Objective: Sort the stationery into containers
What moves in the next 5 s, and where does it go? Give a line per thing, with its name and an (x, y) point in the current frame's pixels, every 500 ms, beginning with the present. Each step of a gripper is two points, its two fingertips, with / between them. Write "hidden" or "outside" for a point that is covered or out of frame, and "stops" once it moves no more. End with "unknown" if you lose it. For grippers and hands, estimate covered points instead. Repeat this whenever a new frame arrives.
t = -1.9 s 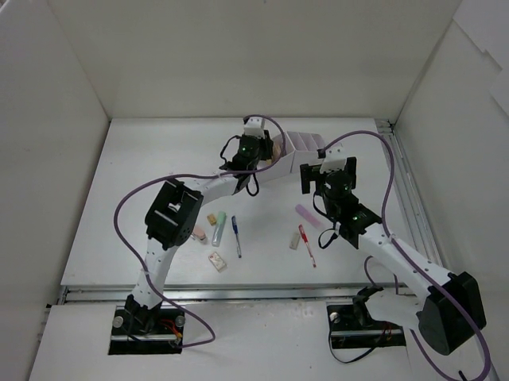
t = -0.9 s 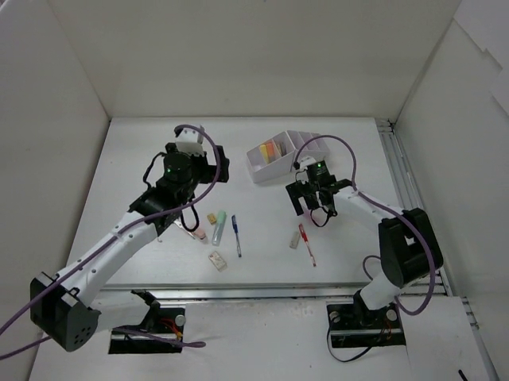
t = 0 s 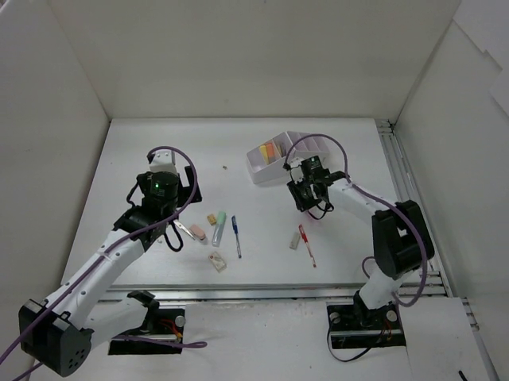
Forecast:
purple highlighter: (308, 213) (277, 143) (264, 146) (270, 154) (270, 153) (270, 153) (270, 153) (270, 153) (270, 153) (270, 153) hidden
green highlighter: (219, 229) (219, 229) (219, 229) (219, 229) (219, 229) (219, 229) (219, 227) (225, 205) (246, 152) (262, 136) hidden
robot's left gripper: (163, 189)/(194, 184) (166, 195)/(195, 189) (165, 201)/(194, 195) (179, 204)/(207, 201) (206, 212)/(231, 216) (215, 224)/(226, 225) (217, 221)/(222, 221) (224, 202)/(229, 203) (248, 118)/(253, 118) (263, 129)/(267, 128) (265, 140)/(270, 139)
robot's right gripper: (298, 207)/(303, 204) (269, 142)/(274, 138) (259, 141)/(264, 138) (257, 146)/(274, 135) (281, 160)/(309, 151) (299, 174)/(328, 169) (308, 173)/(339, 170) (314, 172)/(346, 170) (341, 172)/(373, 180) (357, 173)/(388, 185) (360, 173)/(391, 186)

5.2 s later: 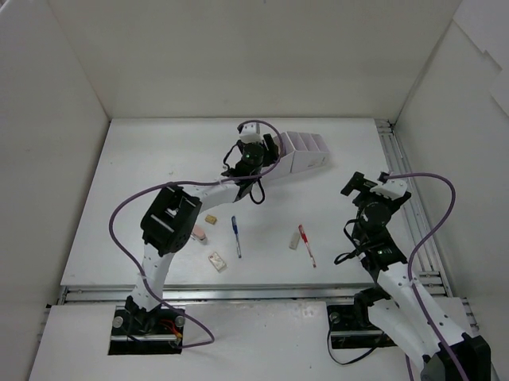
robot's left gripper: (262, 150)/(276, 147) (246, 139)/(273, 137) (180, 194)/(207, 187) (167, 213)/(194, 202) (169, 221)/(196, 211) (170, 223)/(197, 213) (169, 223)/(197, 213) (170, 220)/(198, 212) (182, 211)/(210, 209) (191, 209)/(217, 211) (200, 211)/(222, 214)
robot's right gripper: (357, 173)/(388, 185) (331, 172)/(362, 175) (292, 206)/(320, 201) (291, 226)/(317, 224) (283, 226)/(309, 223) (277, 239)/(303, 236) (279, 241)/(297, 240) (281, 225)/(286, 224) (260, 161)/(264, 158) (253, 162)/(259, 158) (242, 165)/(262, 151)

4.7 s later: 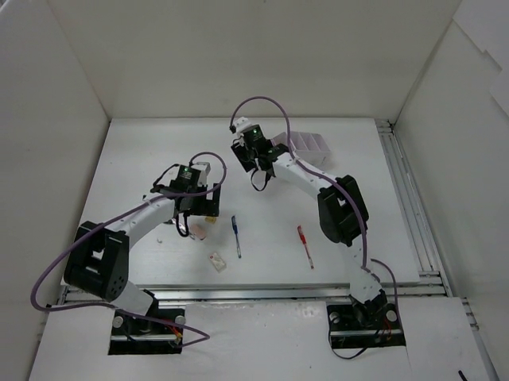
small yellow eraser: (211, 219) (211, 219) hidden hidden hidden hidden (256, 168) (256, 168) (256, 168) (256, 168) hidden
blue pen: (236, 237) (236, 237) (236, 237) (236, 237) (236, 237) (236, 237) (236, 237) (236, 237) (236, 236) (240, 232) (253, 201)
robot's left gripper: (192, 210)/(218, 212) (203, 214)/(222, 217) (206, 219)/(217, 221) (211, 211)/(218, 212) (249, 147)/(254, 150) (250, 156)/(263, 168) (222, 161)/(246, 172) (165, 216)/(194, 209) (155, 228)/(184, 216) (152, 228)/(180, 216) (149, 226)/(178, 213)
robot's right gripper: (248, 162)/(260, 154) (242, 159)/(266, 144) (274, 167)/(303, 155) (296, 169)/(329, 161) (323, 177)/(356, 178) (330, 179)/(364, 181) (288, 192)/(318, 183) (233, 236)/(256, 219) (229, 230)/(238, 224) (235, 226)/(237, 224) (246, 197)/(248, 196)

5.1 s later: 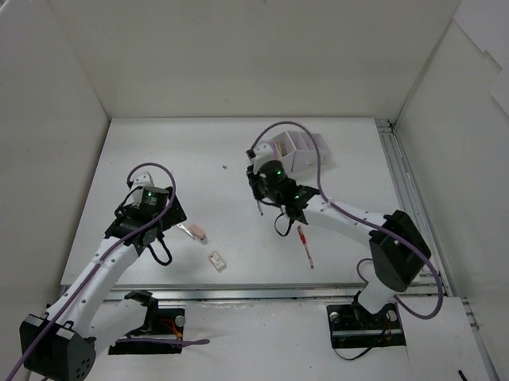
blue pen: (256, 193) (262, 206) (264, 213) (262, 213) (262, 213) (262, 213) (262, 213) (262, 213) (252, 215) (265, 152) (289, 118)
robot's left gripper: (149, 225)/(177, 212) (145, 216)/(173, 202) (151, 213)/(179, 201) (154, 220)/(182, 210) (152, 222)/(180, 212) (148, 225)/(177, 215) (143, 228)/(172, 217) (143, 231)/(172, 220) (142, 230)/(171, 220) (142, 224)/(171, 213) (145, 211)/(174, 200)
robot's right gripper: (250, 182)/(253, 181) (294, 108)/(295, 108) (260, 166)/(271, 157) (258, 210)/(272, 207) (263, 223)/(271, 197) (271, 202)/(257, 178) (277, 219)/(258, 206) (265, 221)/(260, 217) (253, 221)/(252, 219) (250, 151)/(250, 148) (296, 106)/(299, 105)

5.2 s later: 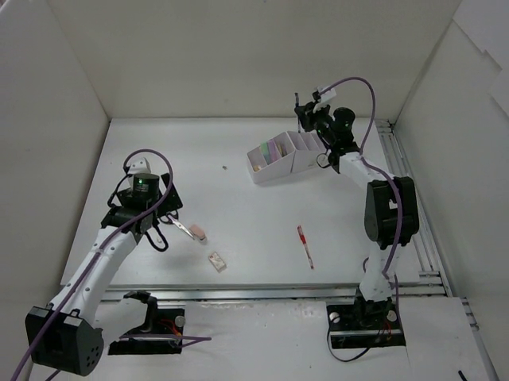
blue pen: (298, 113) (296, 142) (297, 144) (297, 144) (297, 144) (297, 144) (297, 144) (297, 144) (297, 144) hidden hidden
red pen: (305, 247) (305, 247) (305, 247) (305, 247) (303, 241) (303, 197) (312, 113) (302, 120) (302, 120) (299, 128) (298, 137)
robot's left gripper: (145, 210)/(174, 199) (145, 209)/(174, 198) (143, 209)/(172, 197) (150, 213)/(178, 203) (148, 214)/(177, 203) (149, 213)/(178, 203) (148, 200)/(177, 189) (146, 202)/(175, 192) stops
robot's right gripper: (295, 109)/(297, 108) (286, 135)/(299, 129) (282, 152)/(310, 141) (290, 225)/(317, 219) (296, 234)/(299, 234) (296, 187)/(298, 187) (312, 101)/(315, 101) (299, 111)/(301, 111) (299, 110)/(301, 110) (294, 107)/(297, 106) (292, 128)/(301, 126)

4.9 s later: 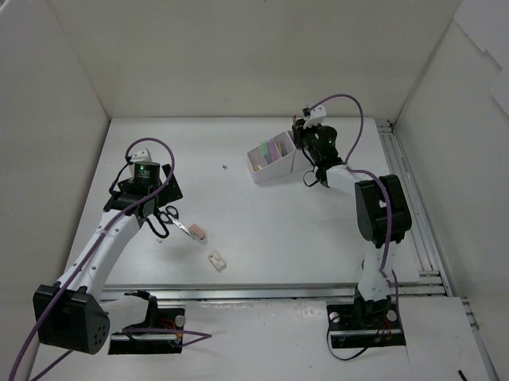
red pen: (297, 134) (298, 145) (298, 145) (298, 145) (298, 145) (298, 145) (298, 145) (298, 145) (298, 145) hidden (298, 145)
black-handled scissors: (177, 222) (177, 222) (177, 222) (177, 222) (175, 222) (178, 210) (215, 201) (238, 196) (241, 193) (261, 171) (306, 119)
robot's left gripper: (145, 203)/(174, 192) (142, 204)/(170, 192) (144, 221)/(167, 203) (150, 232)/(165, 218) (156, 222)/(158, 221) (160, 208)/(161, 208) (208, 177)/(209, 177) (229, 174)/(230, 175) (234, 175)/(235, 175) (212, 162)/(242, 172) (169, 170)/(200, 169)
robot's right gripper: (294, 126)/(298, 125) (287, 112)/(315, 103) (271, 153)/(295, 142) (281, 165)/(309, 157) (288, 169)/(317, 162) (282, 174)/(308, 162) (249, 192)/(266, 174) (234, 191)/(248, 180) (238, 181)/(240, 180) (261, 160)/(264, 159) (315, 96)/(319, 95)

